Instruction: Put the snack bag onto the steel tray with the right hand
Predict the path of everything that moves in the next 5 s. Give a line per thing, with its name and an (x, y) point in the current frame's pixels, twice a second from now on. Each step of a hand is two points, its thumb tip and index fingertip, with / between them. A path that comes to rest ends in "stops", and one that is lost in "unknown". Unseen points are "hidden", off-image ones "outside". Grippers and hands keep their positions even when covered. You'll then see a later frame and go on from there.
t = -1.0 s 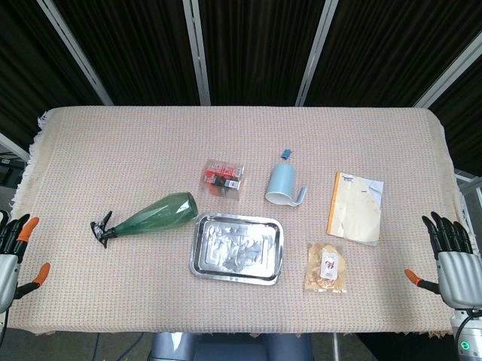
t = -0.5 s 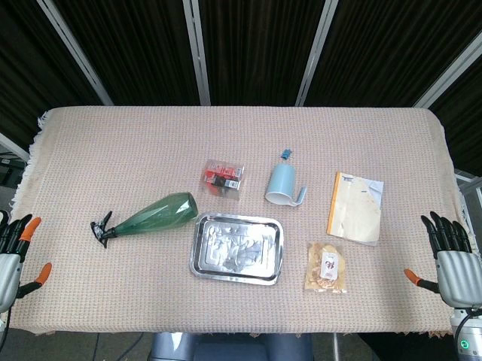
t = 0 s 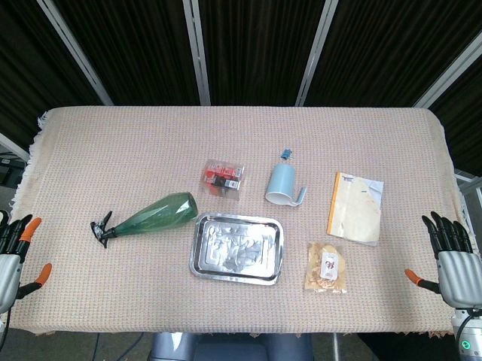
clear snack bag with white label: (326, 268) (326, 268) (326, 268) (326, 268) (326, 268) (326, 268) (318, 265) (290, 262) (259, 257) (251, 251) (254, 249)
left robot hand: (50, 264)/(41, 219) (53, 263)/(44, 217) (56, 262)/(49, 217) (56, 262)/(48, 217) (59, 261)/(52, 216) (55, 263)/(47, 218) stops
right robot hand: (406, 270)/(423, 217) (401, 268)/(416, 214) (360, 275)/(358, 220) (332, 285)/(316, 235) (334, 293)/(314, 246) (332, 293)/(314, 245) (324, 285)/(309, 251) (298, 277)/(280, 245) (266, 270)/(247, 239) (259, 259)/(237, 224) (288, 251)/(268, 207)

